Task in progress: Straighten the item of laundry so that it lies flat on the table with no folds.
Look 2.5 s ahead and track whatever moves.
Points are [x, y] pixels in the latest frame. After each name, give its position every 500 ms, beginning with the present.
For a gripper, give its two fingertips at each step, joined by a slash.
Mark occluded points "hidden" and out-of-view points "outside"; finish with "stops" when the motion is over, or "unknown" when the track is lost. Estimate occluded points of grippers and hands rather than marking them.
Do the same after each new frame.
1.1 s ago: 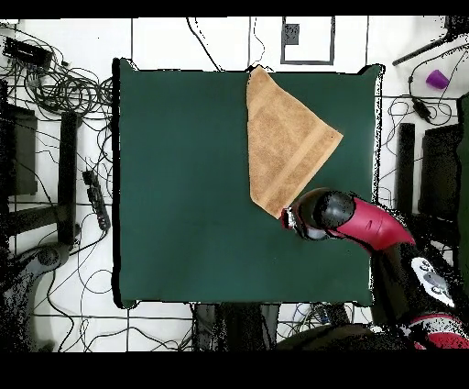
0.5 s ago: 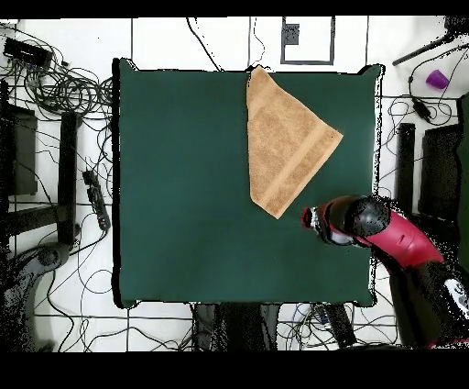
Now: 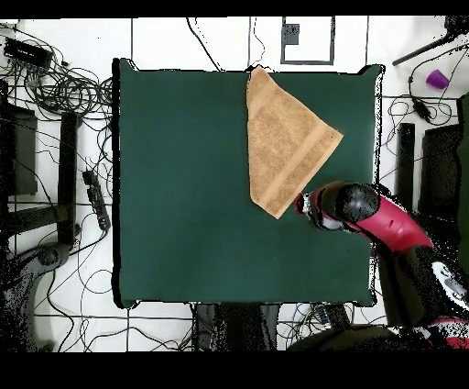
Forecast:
gripper: [303, 206]/[303, 206] [294, 194]/[294, 194] [293, 183]/[293, 183] stops

